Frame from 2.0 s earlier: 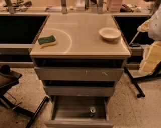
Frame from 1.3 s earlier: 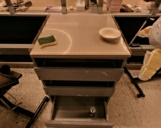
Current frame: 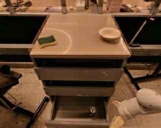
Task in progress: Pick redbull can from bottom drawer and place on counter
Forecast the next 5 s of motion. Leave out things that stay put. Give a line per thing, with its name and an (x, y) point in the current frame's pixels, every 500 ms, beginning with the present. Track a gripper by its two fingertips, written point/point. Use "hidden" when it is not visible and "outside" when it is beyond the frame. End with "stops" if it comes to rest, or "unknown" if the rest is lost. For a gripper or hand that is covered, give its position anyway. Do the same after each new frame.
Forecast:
robot gripper: (110, 127)/(112, 102) (108, 127)/(110, 112) (107, 127)/(109, 115) (106, 127)/(107, 116) (109, 127)/(107, 112) (108, 126)/(109, 107) (104, 121)/(113, 103) (104, 119)/(116, 101) (99, 119)/(112, 101) (92, 119)/(107, 101) (89, 118)/(104, 99)

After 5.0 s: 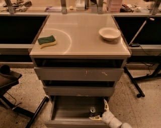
robot gripper: (89, 118)/(104, 99) (86, 118)/(100, 100) (83, 118)/(97, 100) (82, 118)/(96, 100) (84, 118)/(97, 101) (84, 118)/(96, 101) (82, 119)/(93, 100) (83, 117)/(95, 100) (84, 117)/(96, 100) (83, 118)/(94, 100) (81, 119)/(93, 101)

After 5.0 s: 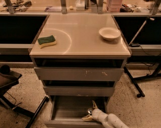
Red Bull can: (90, 113) (90, 113) (89, 112) (90, 110) (98, 100) (104, 92) (105, 91) (115, 85) (130, 75) (137, 49) (126, 32)
robot gripper: (81, 119)/(93, 101) (82, 117)/(91, 102) (82, 114)/(89, 103) (84, 110)/(89, 102) (92, 98)/(97, 92) (99, 89)/(104, 83) (99, 88)/(104, 82) (110, 82)/(116, 77) (125, 72)/(132, 67) (131, 45)/(141, 39) (120, 27)/(129, 20)

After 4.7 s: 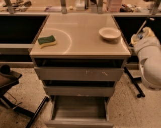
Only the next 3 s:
Red Bull can: (139, 40) (120, 28) (108, 33) (104, 42) stops
robot gripper: (133, 36)/(143, 29) (113, 23)/(121, 15) (97, 30)/(103, 22) (88, 41)/(92, 34) (88, 40)/(93, 33) (87, 41)/(94, 32) (86, 41)/(95, 30)

